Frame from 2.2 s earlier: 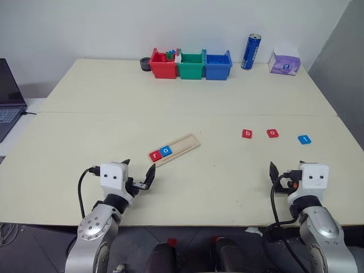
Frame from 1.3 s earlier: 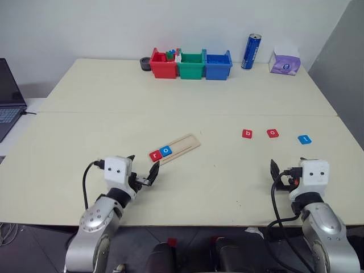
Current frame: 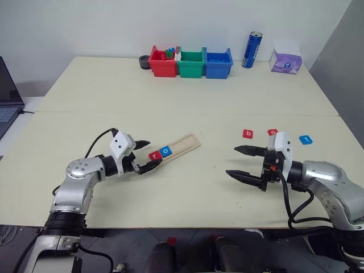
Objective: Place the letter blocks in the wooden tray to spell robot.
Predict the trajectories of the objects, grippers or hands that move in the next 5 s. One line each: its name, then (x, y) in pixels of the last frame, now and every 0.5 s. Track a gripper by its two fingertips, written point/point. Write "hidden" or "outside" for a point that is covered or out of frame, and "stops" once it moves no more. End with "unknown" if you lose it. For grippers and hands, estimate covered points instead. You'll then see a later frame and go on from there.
wooden tray: (174, 150) (174, 150) (174, 150) (177, 153) (184, 161) (192, 169) (194, 177) (195, 179) (198, 180) (202, 181) (201, 181)
red letter r block: (155, 156) (155, 156) (155, 156) (157, 157) (164, 163) (170, 168) (172, 174) (173, 176) (175, 177) (179, 177) (179, 177)
blue letter o block: (166, 151) (166, 151) (165, 151) (168, 153) (175, 160) (182, 167) (183, 174) (185, 177) (187, 177) (191, 177) (191, 178)
left gripper: (150, 143)/(163, 160) (156, 146)/(168, 163) (157, 147)/(168, 163) (160, 148)/(170, 166) (168, 154)/(174, 173) (176, 159)/(178, 180) (179, 166)/(179, 187) (180, 167)/(180, 190) (183, 168)/(182, 190) (187, 169)/(186, 191) (186, 169)/(185, 193)
right gripper: (226, 171)/(234, 149) (224, 170)/(233, 148) (223, 169)/(232, 147) (222, 169)/(232, 147) (223, 172)/(231, 149) (223, 175)/(231, 150) (222, 178)/(231, 153) (222, 177)/(230, 152) stops

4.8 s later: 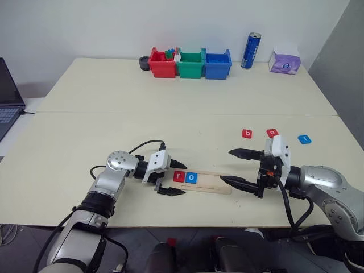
red letter b block: (247, 134) (247, 134) (247, 134) (247, 134) (247, 134) (247, 134) (247, 134) (246, 134) (243, 134) (247, 151) (251, 172)
left gripper: (187, 168)/(186, 192) (185, 170)/(183, 194) (187, 163)/(184, 188) (189, 154)/(189, 179) (193, 150)/(198, 174) (194, 145)/(204, 169) (192, 144)/(203, 168) (191, 144)/(202, 167) (190, 145)/(201, 168) (191, 150)/(200, 175) (192, 156)/(198, 184)
right gripper: (220, 176)/(228, 152) (220, 177)/(228, 152) (220, 177)/(228, 152) (226, 168)/(239, 148) (236, 151)/(257, 141) (242, 140)/(268, 137) (238, 137)/(265, 135) (236, 134)/(260, 134) (238, 135)/(249, 135) (242, 152)/(253, 151) (246, 173)/(258, 171)

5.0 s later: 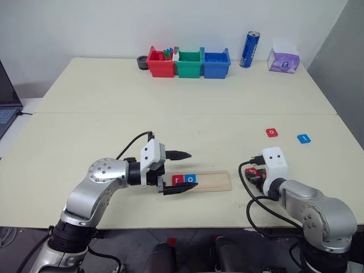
red letter b block: (251, 172) (249, 176) (249, 177) (249, 178) (250, 179) (250, 179) (250, 178) (249, 178) (239, 178) (212, 174) (208, 178)
left gripper: (192, 156)/(198, 184) (191, 157)/(197, 185) (191, 158)/(197, 186) (194, 160)/(198, 188) (198, 161)/(200, 190) (199, 165)/(199, 195) (201, 165)/(200, 196) (201, 163)/(199, 194) (192, 154)/(191, 185) (169, 155)/(170, 185) (169, 163)/(170, 192)
right gripper: (246, 173)/(258, 171) (241, 175)/(259, 172) (238, 175)/(262, 171) (243, 179)/(255, 165) (249, 183)/(249, 160) (246, 195)/(246, 171) (248, 191)/(248, 171) (247, 185)/(247, 172) (237, 184)/(238, 172) (210, 181)/(211, 168) (206, 184)/(207, 172)

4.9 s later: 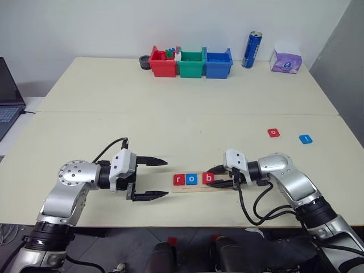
left gripper: (168, 163)/(169, 193) (172, 161)/(172, 191) (173, 162)/(174, 191) (174, 161)/(175, 190) (176, 161)/(176, 190) (176, 161)/(177, 190) (176, 161)/(177, 190) (176, 161)/(177, 190) (176, 162)/(176, 191) (178, 162)/(178, 192) (195, 148)/(197, 178)
right gripper: (206, 184)/(207, 172) (204, 183)/(205, 171) (202, 183)/(204, 170) (206, 181)/(206, 173) (209, 180)/(209, 175) (210, 179)/(210, 177) (209, 179)/(209, 177) (208, 179)/(208, 177) (212, 178)/(213, 176) (229, 179)/(231, 162) (248, 156)/(267, 142)

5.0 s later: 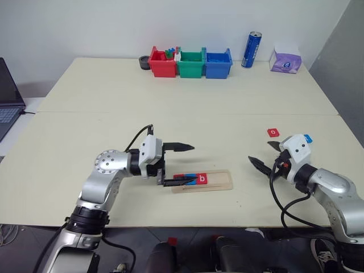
red letter o block: (273, 133) (273, 133) (273, 133) (273, 133) (274, 133) (266, 149) (257, 169) (250, 181) stops
left gripper: (195, 148)/(197, 178) (215, 129)/(226, 152) (220, 123)/(233, 147) (223, 121)/(237, 145) (226, 120)/(240, 145) (223, 126)/(236, 151) (218, 132)/(230, 159) (214, 141)/(224, 169) (208, 158)/(208, 189) (206, 161)/(204, 193) (209, 161)/(206, 194)
right gripper: (248, 156)/(267, 142) (262, 141)/(286, 138) (262, 136)/(287, 134) (264, 133)/(286, 132) (268, 134)/(281, 133) (261, 150)/(273, 149) (251, 170)/(263, 168) (244, 175)/(263, 172) (254, 152)/(276, 141) (262, 185)/(270, 163) (255, 195)/(257, 171)

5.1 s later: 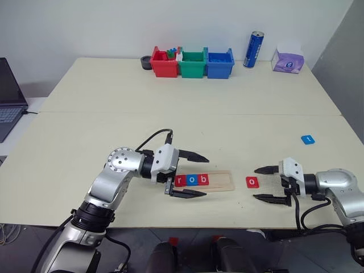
red letter o block: (252, 182) (252, 179) (241, 175) (216, 175) (216, 180) (214, 176) stops
left gripper: (209, 162)/(207, 194) (212, 161)/(209, 194) (198, 140)/(200, 172) (182, 154)/(185, 184) stops
right gripper: (253, 195)/(254, 171) (250, 185)/(252, 173) (240, 182)/(242, 169) (216, 181)/(217, 168) (216, 187)/(216, 173) (214, 182)/(215, 170) (214, 182)/(214, 169) (215, 187)/(214, 164) (213, 167)/(214, 160) (212, 167)/(212, 165) (212, 168)/(212, 166)

